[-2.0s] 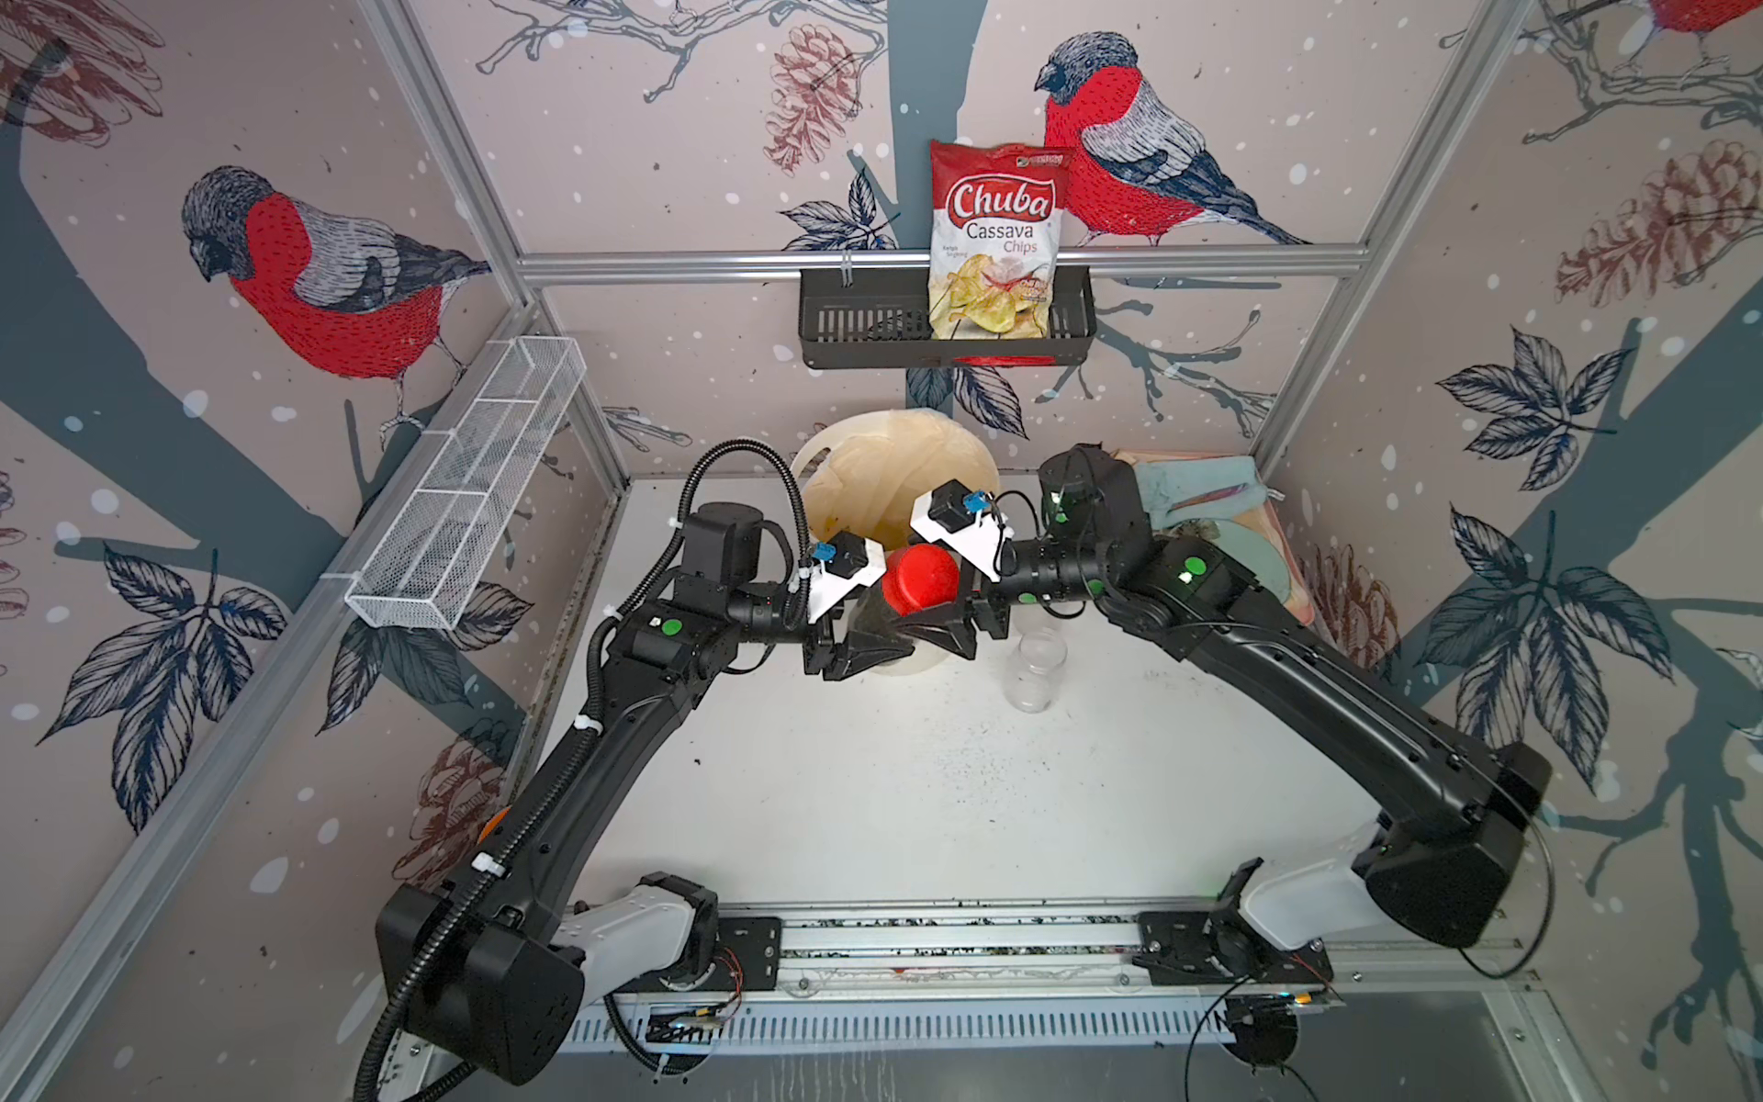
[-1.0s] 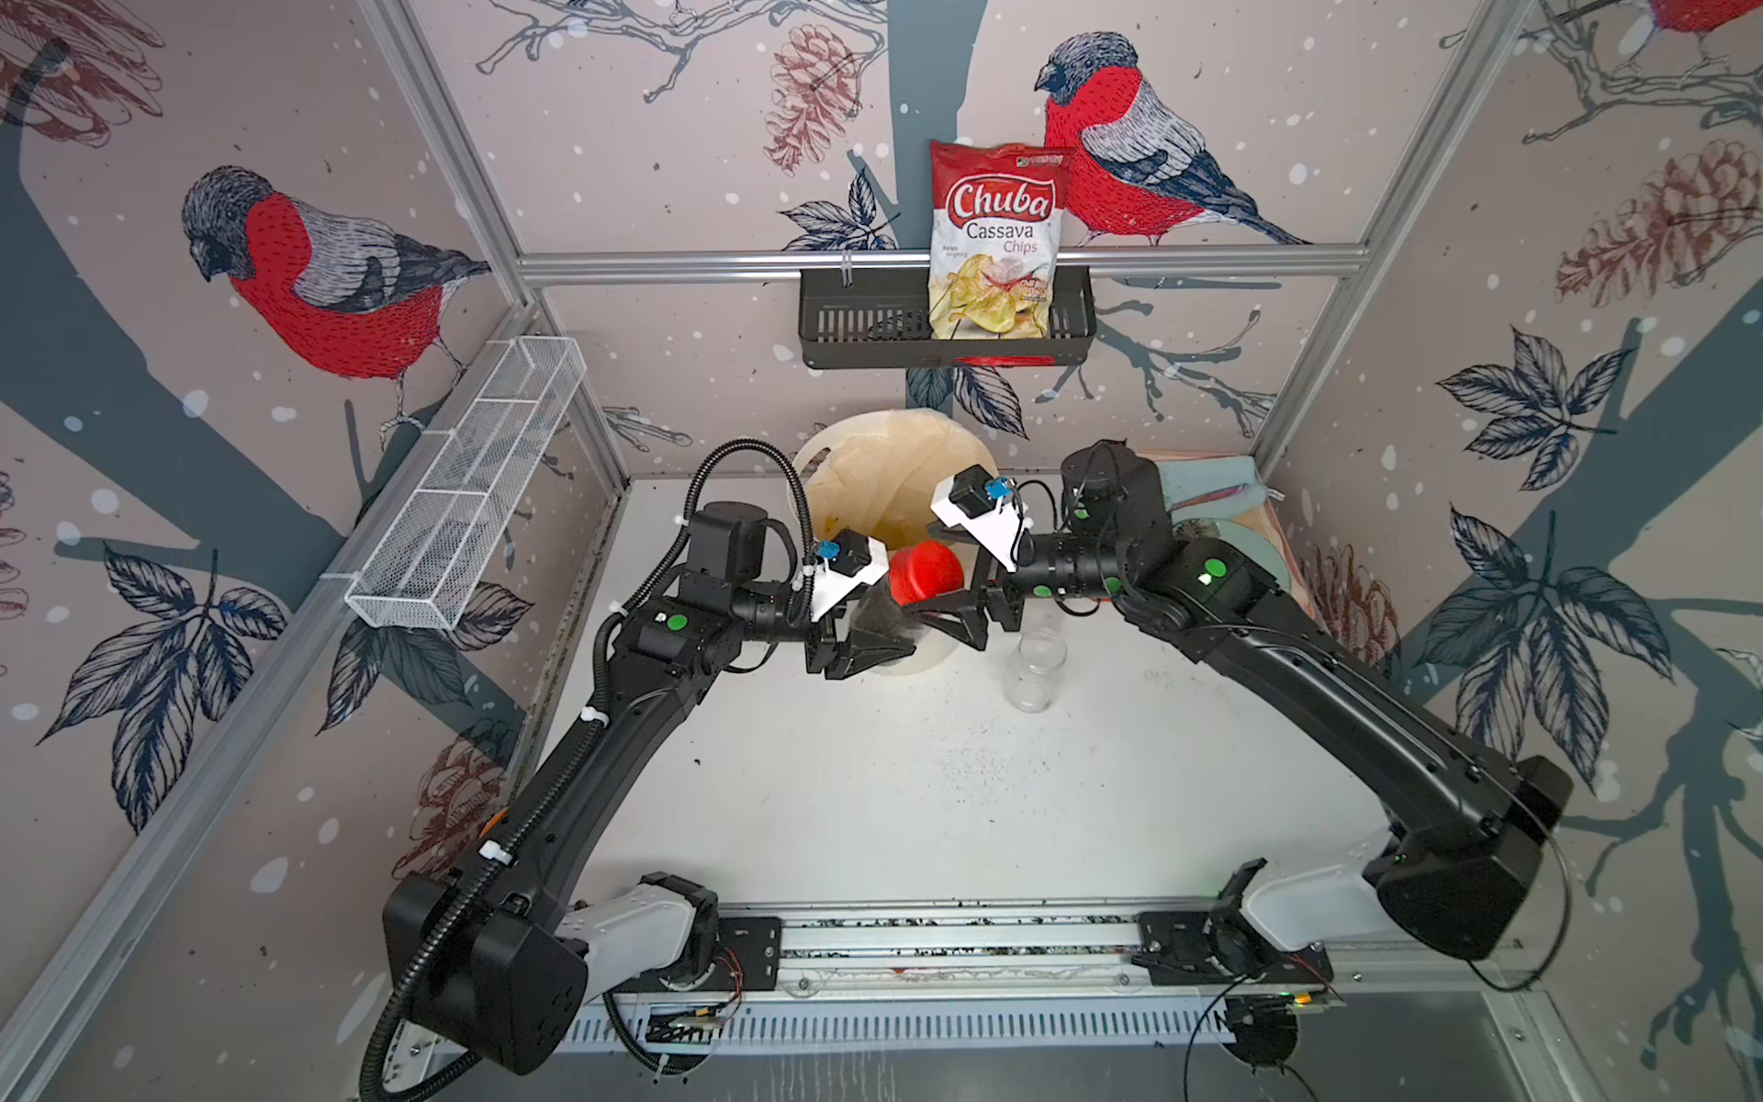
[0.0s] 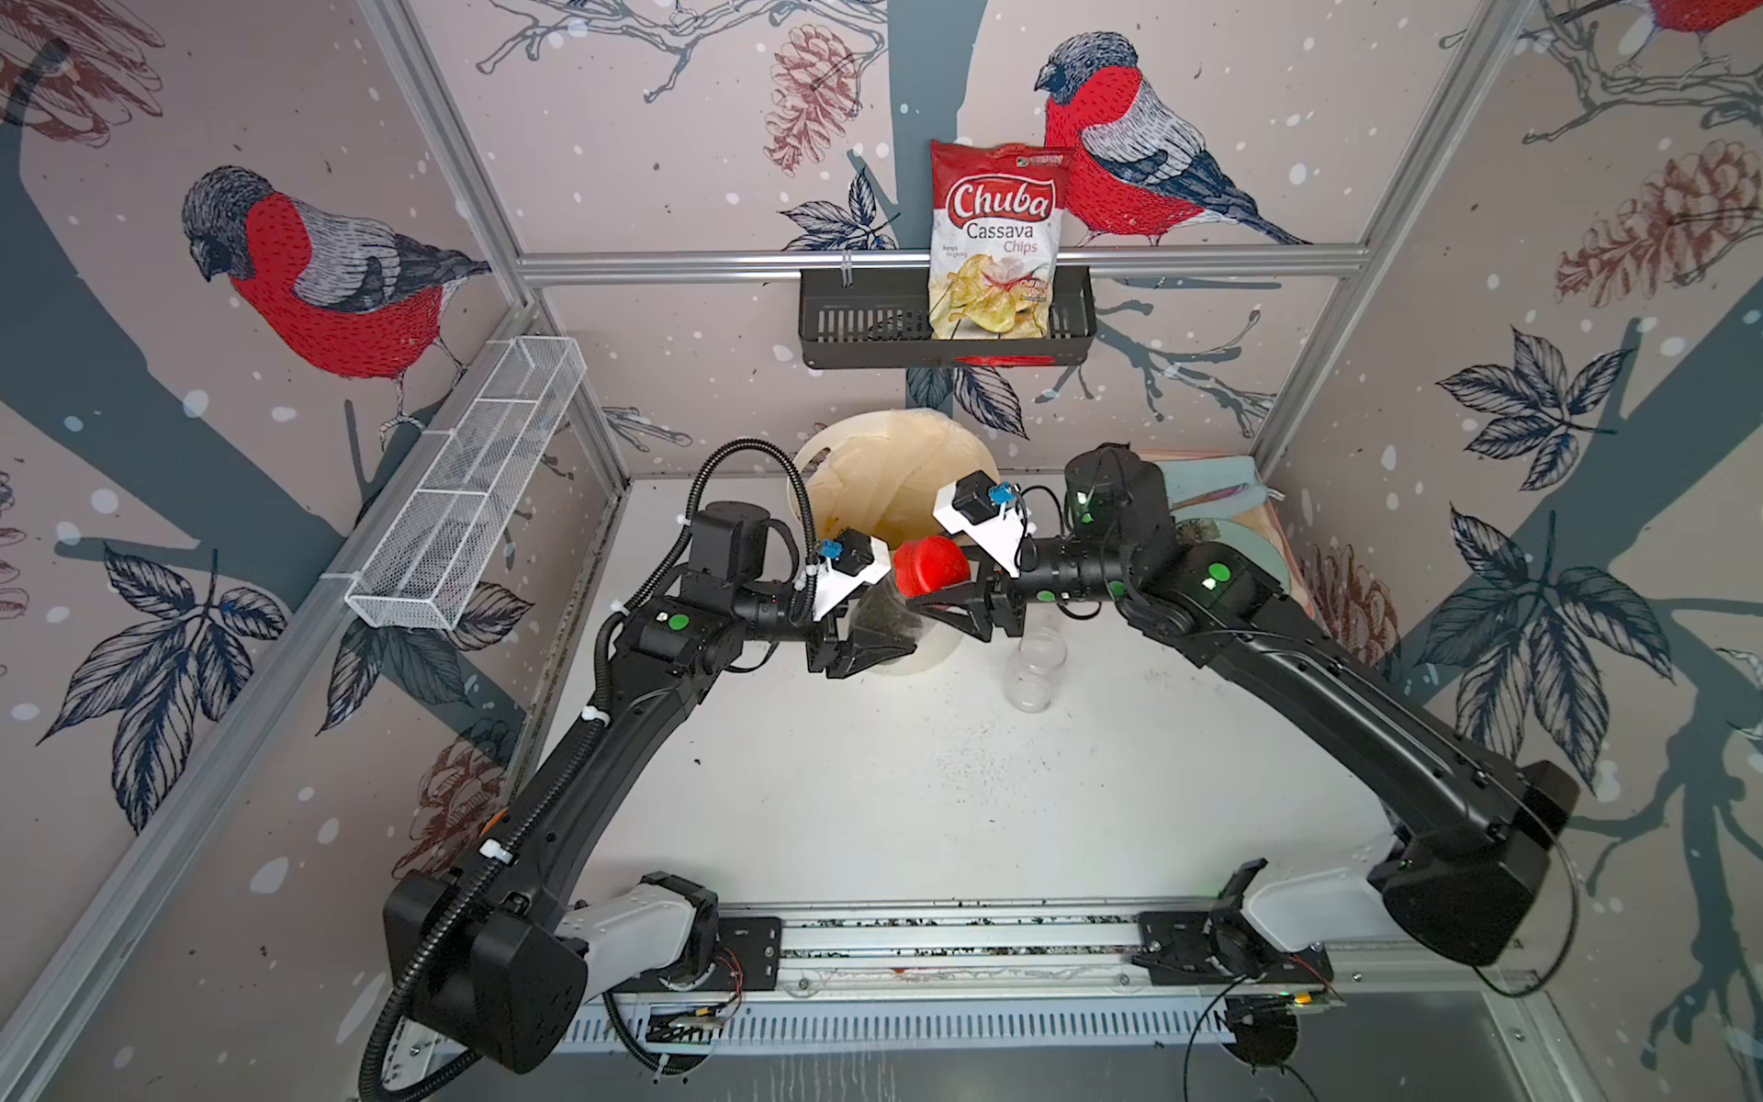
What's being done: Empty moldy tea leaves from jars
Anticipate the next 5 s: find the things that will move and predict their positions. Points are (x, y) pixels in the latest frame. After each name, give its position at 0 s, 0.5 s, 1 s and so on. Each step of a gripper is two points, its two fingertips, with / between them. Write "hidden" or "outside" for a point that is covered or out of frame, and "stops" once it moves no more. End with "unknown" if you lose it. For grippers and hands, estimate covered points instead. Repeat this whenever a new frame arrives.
clear jar with tea leaves: (892, 609) (891, 609) (895, 600) (898, 592) (898, 594) (898, 595) (898, 595) (893, 578) (873, 494) hidden hidden
red jar lid: (928, 568) (978, 547) (1041, 563) (1099, 583) (1103, 629) (1103, 642) stops
robot's left gripper: (902, 588)/(913, 644) (902, 588)/(913, 644) (902, 575)/(913, 634) (899, 571)/(911, 630) (898, 573)/(910, 634) (897, 574)/(909, 635) (896, 575)/(909, 636) (889, 562)/(907, 622) (853, 478)/(889, 530) (824, 428)/(865, 476) (837, 444)/(857, 497)
robot's right gripper: (910, 602)/(924, 548) (965, 556)/(987, 508) (1072, 506)/(1110, 495) (1087, 576)/(1127, 581) (1081, 636)/(1120, 647) (1082, 638)/(1118, 651) (1077, 633)/(1122, 649) (1085, 626)/(1134, 645) (1113, 578)/(1165, 599) (1133, 533)/(1187, 553) (1139, 516)/(1193, 533)

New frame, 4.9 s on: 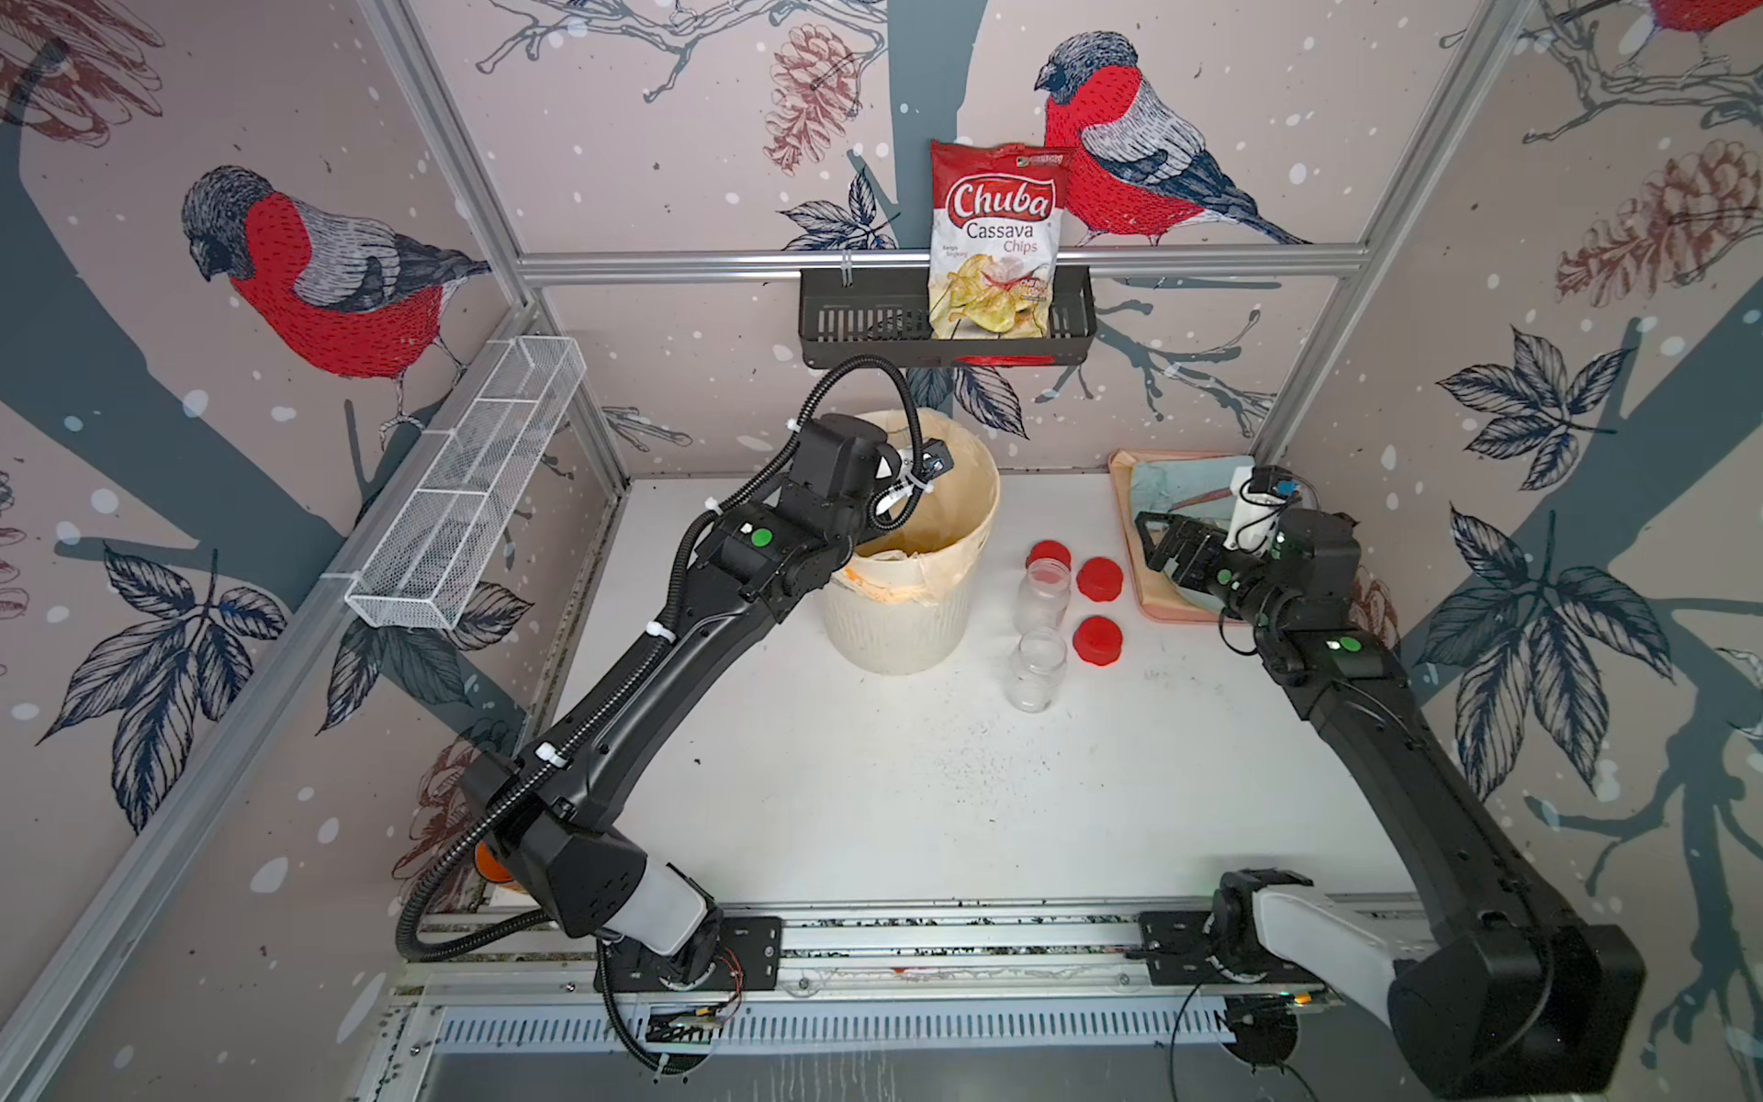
robot's left gripper: (840, 442)/(866, 495) (840, 426)/(849, 482) (846, 433)/(844, 488) (855, 419)/(844, 474) (862, 434)/(847, 488) (854, 429)/(841, 483) (855, 419)/(843, 474) (858, 419)/(845, 473) (868, 415)/(853, 470) (870, 401)/(856, 457) (873, 415)/(858, 470)

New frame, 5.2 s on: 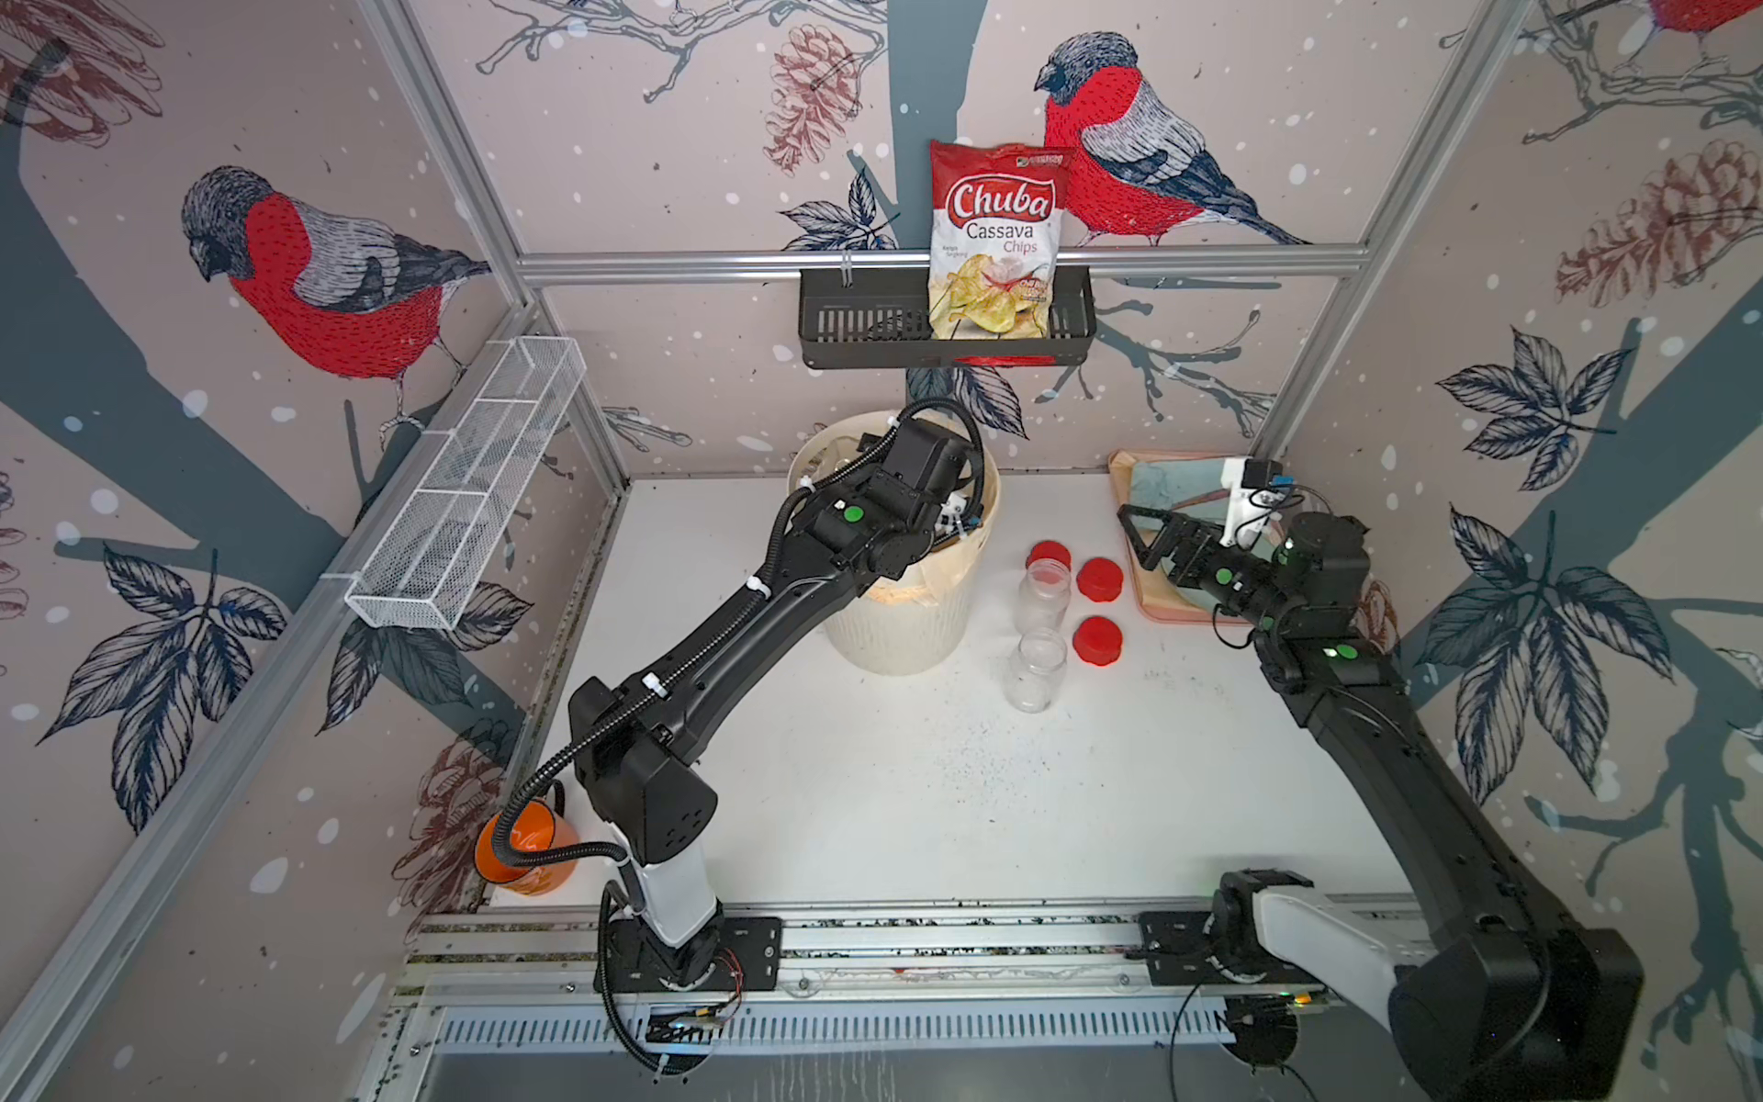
robot's left gripper: (875, 441)/(859, 494) (881, 433)/(869, 489) (877, 459)/(864, 514) (867, 449)/(855, 504) (864, 444)/(850, 502) (859, 443)/(848, 501) (855, 436)/(851, 496) (863, 469)/(861, 530) (844, 465)/(842, 523) (839, 440)/(837, 498) (837, 439)/(844, 495)
robot's right gripper: (1123, 510)/(1166, 521) (1120, 510)/(1164, 521) (1119, 511)/(1162, 521) (1119, 509)/(1163, 519) (1115, 509)/(1158, 519) (1108, 507)/(1148, 517) (1098, 507)/(1138, 516) (1094, 507)/(1133, 514) stops

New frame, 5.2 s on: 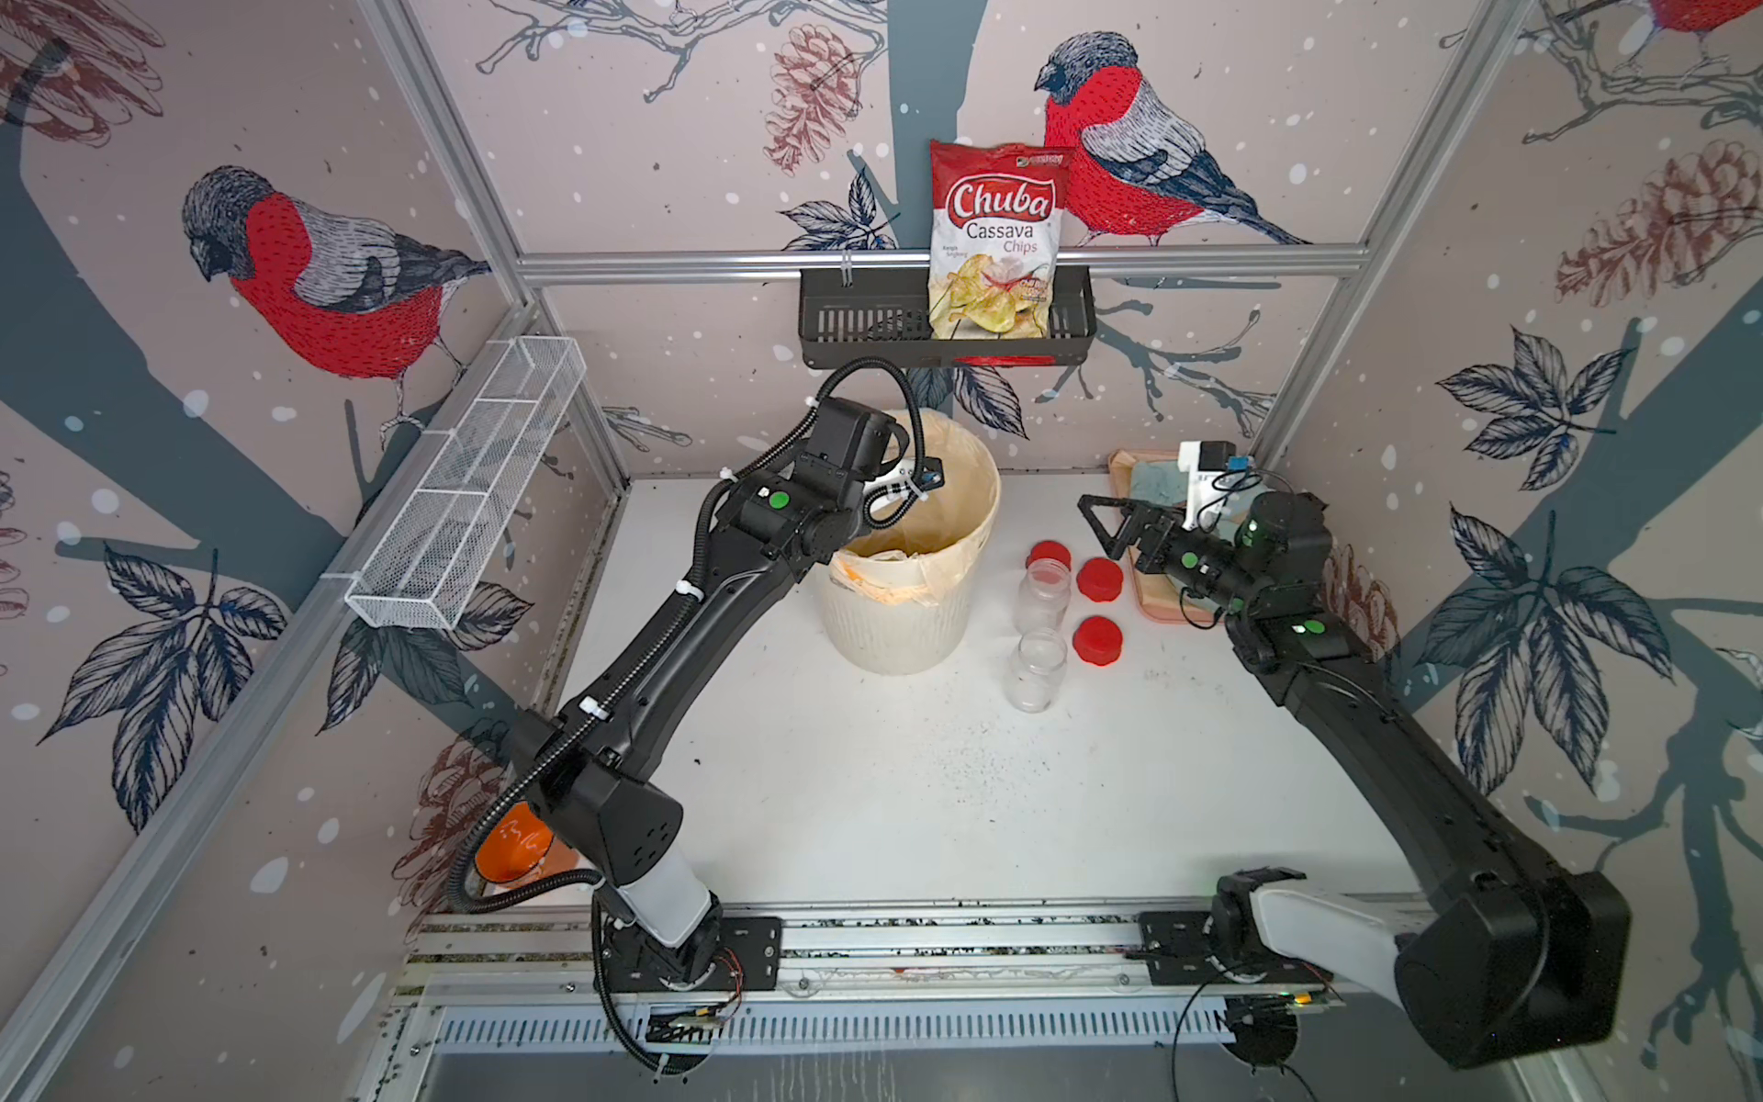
robot's left gripper: (830, 446)/(841, 502) (834, 446)/(856, 501) (824, 419)/(829, 472) (835, 393)/(817, 445) (863, 411)/(837, 463) (868, 413)/(841, 463) (866, 410)/(841, 461) (875, 431)/(848, 480) (875, 425)/(847, 474) stops

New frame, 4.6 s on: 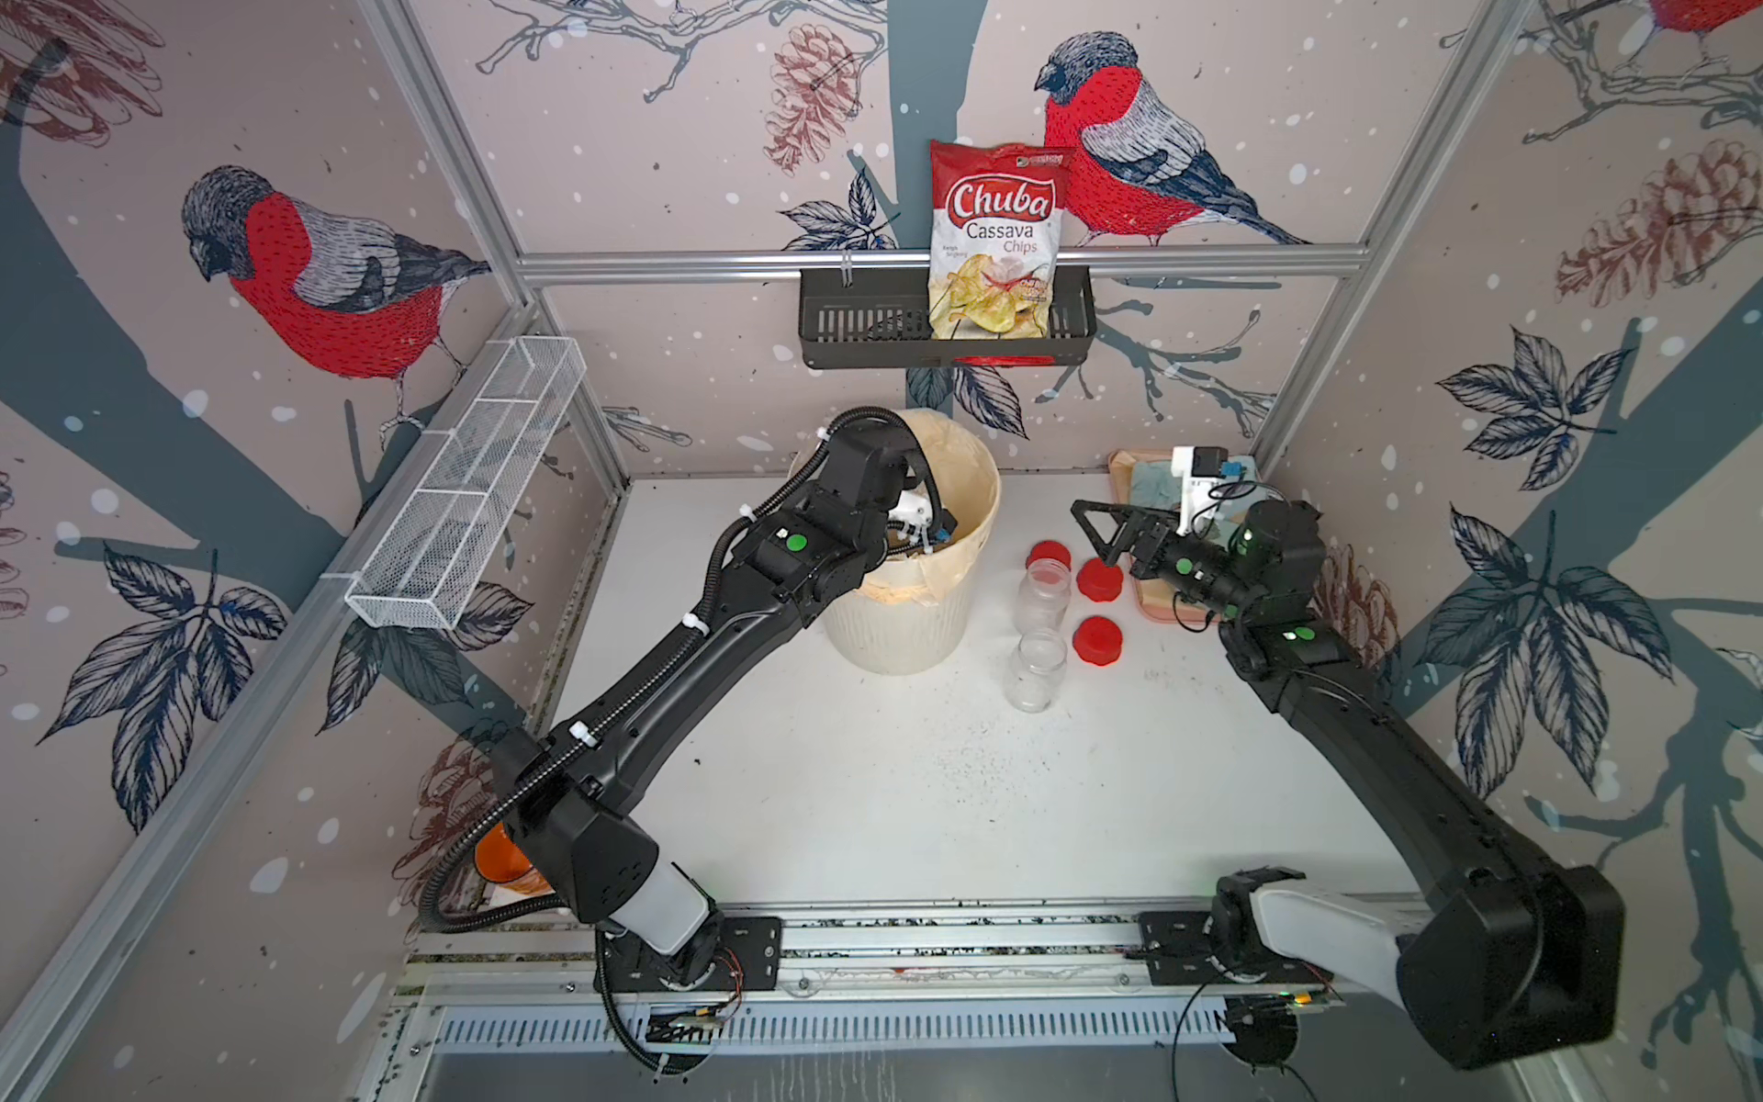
robot's left gripper: (866, 427)/(839, 476) (871, 427)/(844, 476) (856, 419)/(847, 473) (842, 438)/(849, 494) (847, 448)/(854, 503) (828, 405)/(814, 458) (854, 414)/(833, 468) (859, 417)/(838, 469) (858, 426)/(853, 481) (856, 441)/(861, 498) (866, 447)/(872, 504)
robot's right gripper: (1075, 506)/(1112, 509) (1072, 507)/(1108, 509) (1063, 511)/(1091, 506) (1000, 521)/(1014, 503) (954, 521)/(964, 498) (993, 542)/(1015, 506) (1031, 535)/(1059, 508) (1034, 535)/(1061, 507) (1023, 533)/(1044, 510) (961, 530)/(975, 501) (939, 539)/(949, 504)

